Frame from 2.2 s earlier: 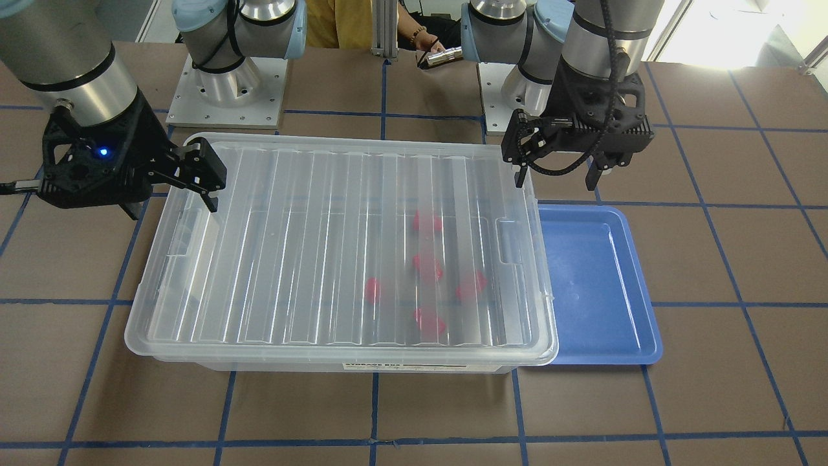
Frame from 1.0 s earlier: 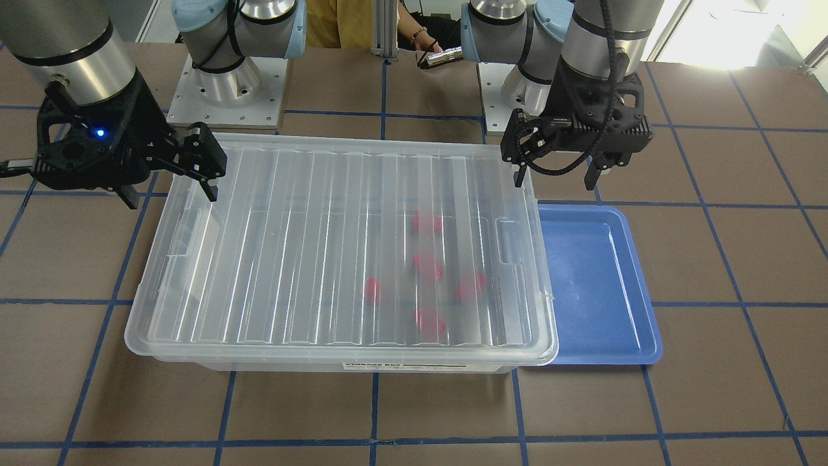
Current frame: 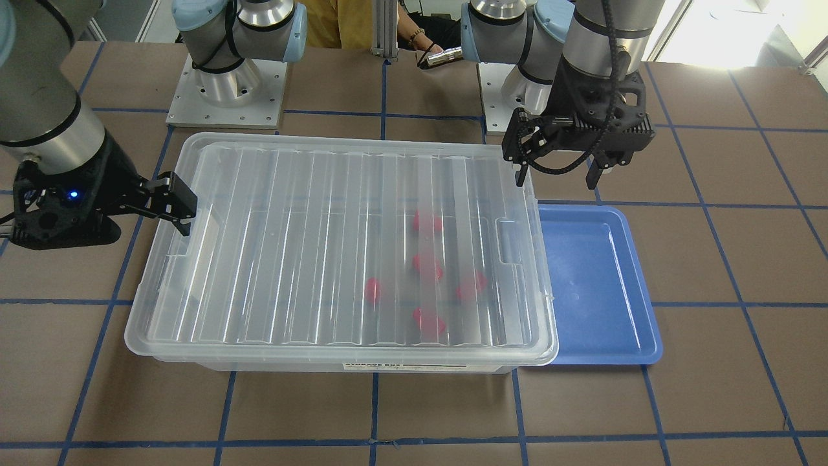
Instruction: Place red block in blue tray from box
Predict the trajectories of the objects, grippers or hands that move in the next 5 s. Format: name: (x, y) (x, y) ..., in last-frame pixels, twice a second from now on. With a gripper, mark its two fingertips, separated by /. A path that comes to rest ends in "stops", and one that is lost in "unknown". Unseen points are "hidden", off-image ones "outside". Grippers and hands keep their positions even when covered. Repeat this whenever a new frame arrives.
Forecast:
clear plastic box lid: (347, 247) (347, 247) (341, 247) (335, 246) (328, 245) (314, 245) (296, 244) (276, 244) (258, 243) (243, 242) (228, 241)
robot's left gripper: (588, 181)/(523, 179) (589, 181)/(524, 179) (589, 181)/(524, 179) (589, 181)/(524, 180) (589, 181)/(524, 180) (589, 181)/(524, 180) (589, 181)/(524, 179) (591, 173)/(525, 172) (586, 177)/(522, 175) (576, 179)/(513, 176) (553, 201)/(494, 197)
robot's right gripper: (174, 232)/(108, 238) (164, 243)/(102, 248) (171, 243)/(113, 249) (164, 243)/(106, 247) (154, 241)/(97, 245) (139, 240)/(80, 244) (115, 238)/(55, 241) (97, 235)/(37, 239) (76, 231)/(16, 234) (60, 227)/(0, 230) (52, 225)/outside

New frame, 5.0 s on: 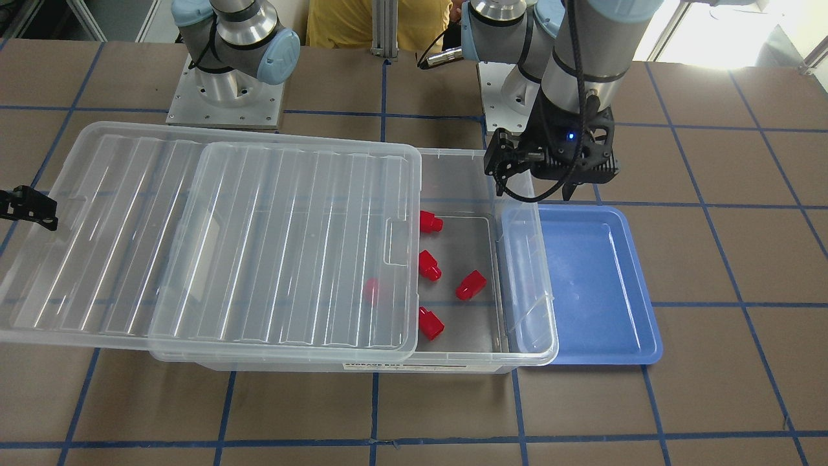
clear plastic box lid: (228, 241) (225, 241) (222, 241) (222, 241) (222, 241) (222, 241) (222, 241) (220, 241) (216, 241) stops
robot's left gripper: (552, 202)/(494, 197) (518, 222)/(463, 216) (499, 240)/(446, 235) (490, 254)/(439, 249) (487, 258)/(437, 252) (484, 268)/(435, 262) (481, 274)/(433, 268) (480, 278)/(434, 270) (480, 283)/(436, 268) (483, 288)/(442, 267) (486, 293)/(449, 265)
robot's right gripper: (52, 225)/outside (47, 223)/outside (43, 221)/outside (29, 223)/outside (87, 213)/(16, 213) (120, 200)/(49, 200) (123, 199)/(52, 200) (128, 191)/(56, 193) (153, 175)/(83, 177) (200, 165)/(132, 169) (215, 170)/(147, 179)

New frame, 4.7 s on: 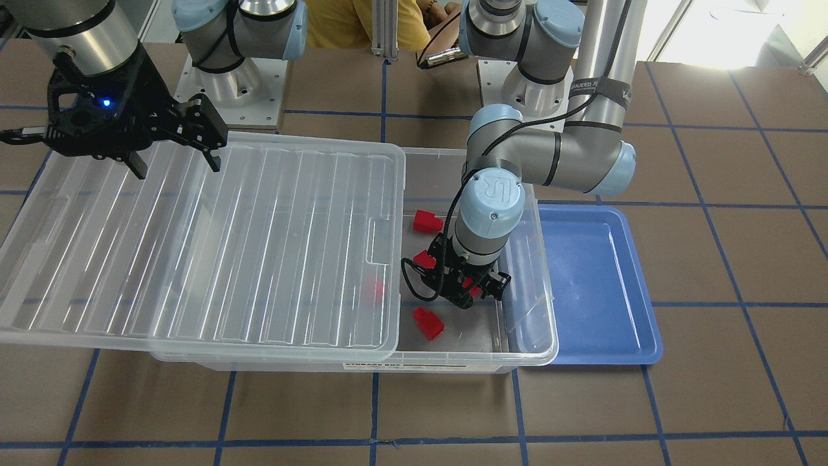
red block: (471, 285) (471, 285) (470, 284) (468, 284) (467, 283) hidden hidden (473, 249) (513, 230) (541, 246) (567, 263)
robot's left gripper: (486, 290)/(447, 266) (484, 295)/(450, 266) (484, 295)/(452, 268) (473, 289)/(461, 278) (472, 288)/(461, 280) (472, 285)/(459, 279) (477, 272)/(462, 268) (485, 233)/(470, 229) (518, 224)/(501, 221) (581, 240)/(564, 239) (592, 254)/(576, 253)
robot's right gripper: (214, 166)/(147, 172) (212, 174)/(143, 183) (210, 176)/(140, 185) (209, 176)/(140, 185) (209, 179)/(139, 188) (209, 180)/(139, 190) (210, 181)/(140, 190) (210, 183)/(140, 192) (210, 186)/(140, 195) stops

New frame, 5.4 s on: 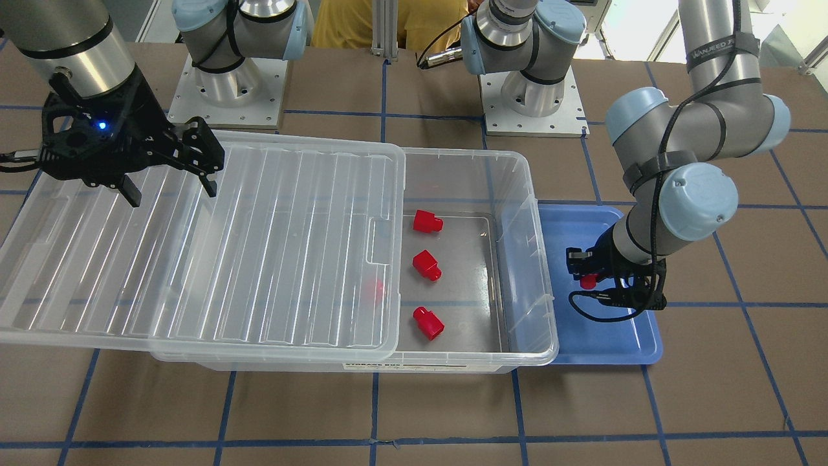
red block: (590, 278) (591, 327) (596, 336) stops
robot's left gripper: (596, 272)/(581, 270) (620, 282)/(577, 280) (640, 269)/(586, 267) (635, 217)/(573, 216) (588, 174)/(524, 173) (584, 160)/(520, 158) (576, 147)/(512, 143) stops
robot's right gripper: (211, 192)/(142, 201) (213, 197)/(145, 206) (213, 198)/(145, 207) (214, 198)/(145, 207) (214, 198)/(145, 207) (214, 198)/(146, 208) (215, 200)/(147, 210) (215, 200)/(147, 210) (215, 200)/(147, 210) (210, 202)/(142, 211) (166, 199)/(97, 202)

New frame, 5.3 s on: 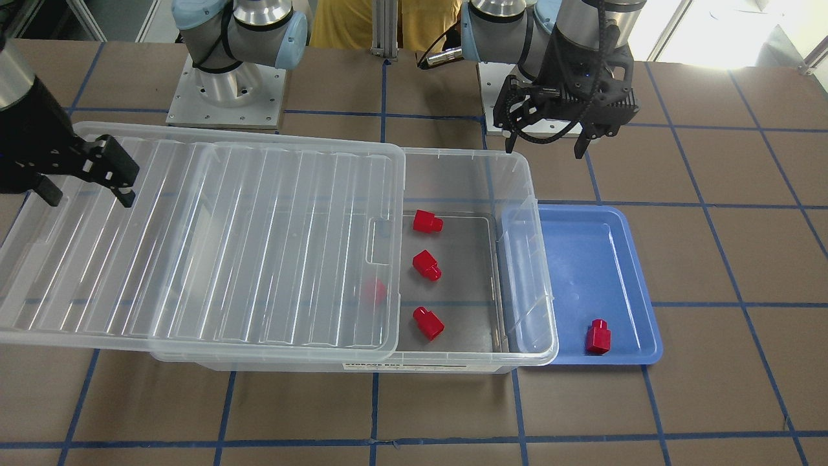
clear plastic box lid: (211, 241) (211, 241) (211, 241) (212, 241) (213, 241) (215, 241) (229, 242) (247, 244) (269, 245) (286, 246) (301, 246)
robot's left gripper: (575, 149)/(512, 145) (576, 145)/(512, 140) (573, 145)/(510, 141) (577, 134)/(512, 129) (574, 142)/(510, 136) (580, 145)/(515, 140) (577, 148)/(513, 143) (579, 148)/(515, 144) (583, 150)/(519, 146) (592, 152)/(528, 149) (595, 154)/(531, 152)
robot's right gripper: (122, 202)/(55, 200) (44, 198)/outside (11, 194)/outside (10, 199)/outside (23, 205)/outside (29, 207)/outside (42, 209)/outside (59, 215)/(6, 214) (77, 220)/(23, 218) (99, 225)/(45, 222) (119, 220)/(68, 218)

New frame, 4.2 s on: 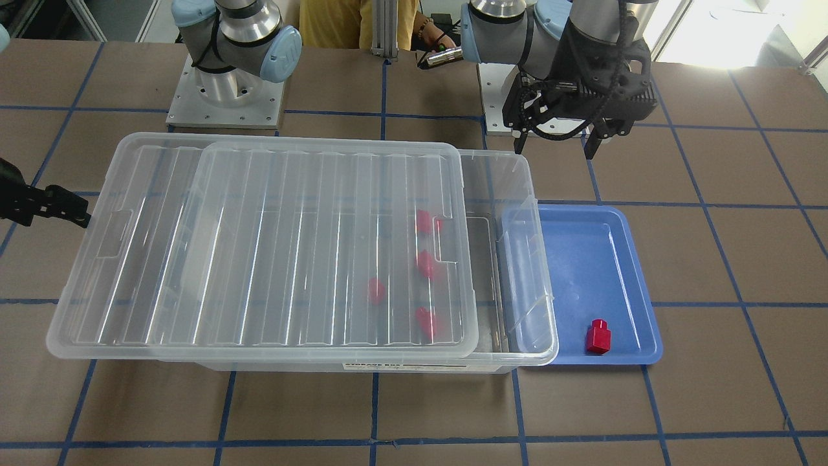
clear plastic box lid: (277, 246) (291, 246) (306, 246) (320, 246) stops
robot's left gripper: (585, 151)/(521, 147) (593, 154)/(529, 151) (595, 153)/(532, 152) (596, 155)/(532, 153) (595, 156)/(532, 154) (594, 157)/(531, 155) (602, 150)/(537, 149) (600, 157)/(536, 155) stops
robot's right gripper: (84, 221)/(30, 220) (105, 224)/(51, 222) (123, 218)/(72, 217) (133, 219)/(82, 218) (138, 222)/(86, 219) (121, 224)/(66, 222) (115, 209)/(47, 209) (206, 183)/(138, 185) (219, 174)/(153, 176) (214, 177)/(145, 179) (215, 184)/(146, 187)

